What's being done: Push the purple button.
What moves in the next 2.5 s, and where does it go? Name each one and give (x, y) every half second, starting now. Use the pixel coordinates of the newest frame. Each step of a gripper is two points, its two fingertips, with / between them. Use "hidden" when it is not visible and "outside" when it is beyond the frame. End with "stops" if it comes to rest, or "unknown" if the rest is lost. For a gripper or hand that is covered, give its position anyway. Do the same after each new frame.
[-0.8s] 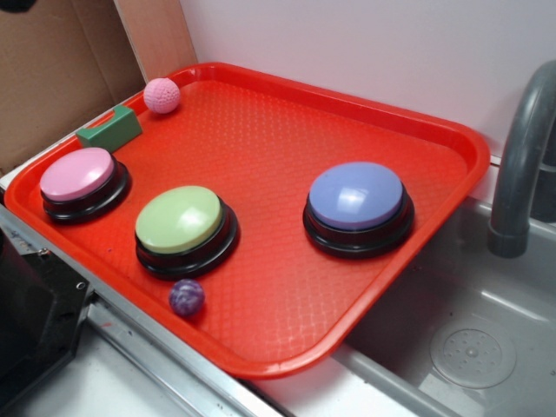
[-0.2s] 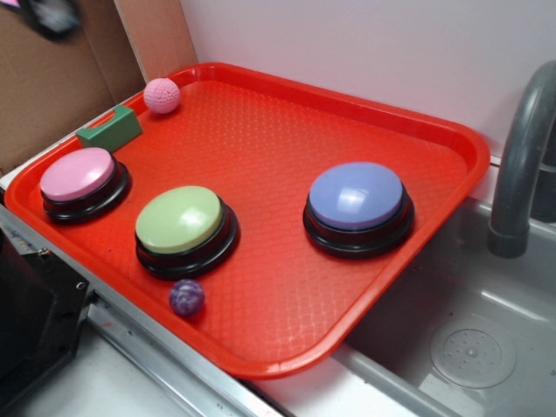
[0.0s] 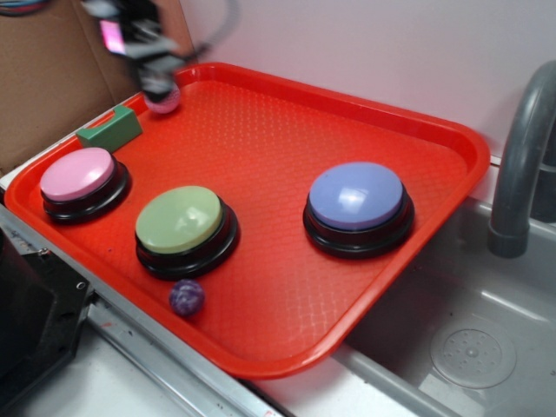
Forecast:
robot's right gripper: (135, 66)/(165, 98) (276, 154)/(306, 197) (352, 133)/(377, 183) (324, 161)/(351, 208) (301, 138)/(327, 186) (280, 91)/(305, 136)

